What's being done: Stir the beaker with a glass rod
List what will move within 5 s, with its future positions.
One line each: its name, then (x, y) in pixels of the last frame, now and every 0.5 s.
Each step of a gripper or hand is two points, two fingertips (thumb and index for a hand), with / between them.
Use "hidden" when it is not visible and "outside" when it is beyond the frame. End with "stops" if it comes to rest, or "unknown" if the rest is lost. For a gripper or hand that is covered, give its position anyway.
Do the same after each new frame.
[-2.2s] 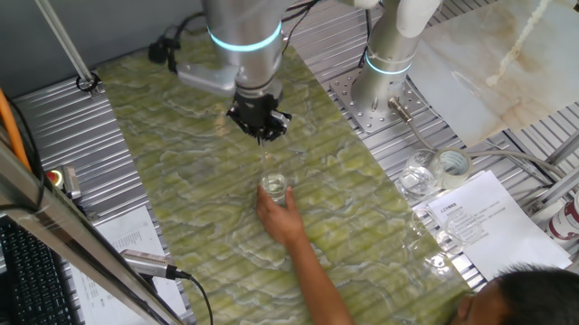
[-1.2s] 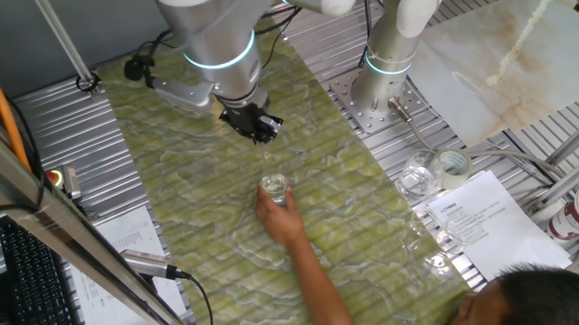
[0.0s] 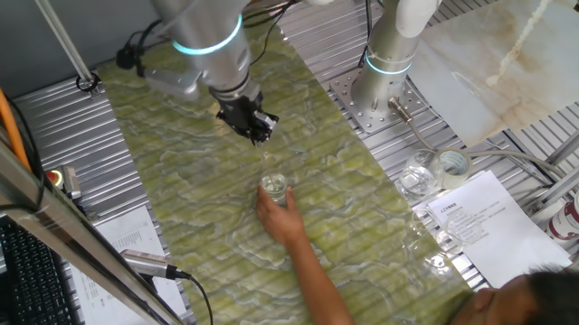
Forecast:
glass rod: (267, 166) (268, 166) (267, 166) (267, 165) (266, 167) (268, 175) (269, 182) (269, 187) (269, 189) stops
human hand: (289, 187)/(259, 186) (289, 187)/(259, 186) (289, 186)/(259, 185) (289, 186)/(259, 185) (289, 186)/(259, 185) (289, 186)/(259, 185) (288, 183)/(256, 183) (276, 182)/(256, 180) (268, 183)/(258, 179) stops
gripper: (260, 141)/(257, 140) (259, 141)/(257, 140) (260, 139)/(257, 138) (259, 140)/(256, 139) (259, 140)/(256, 139) (261, 140)/(256, 137) (262, 141)/(254, 138) (261, 139)/(253, 136) (255, 132)/(248, 128) (243, 118)/(243, 118) (232, 114)/(232, 114)

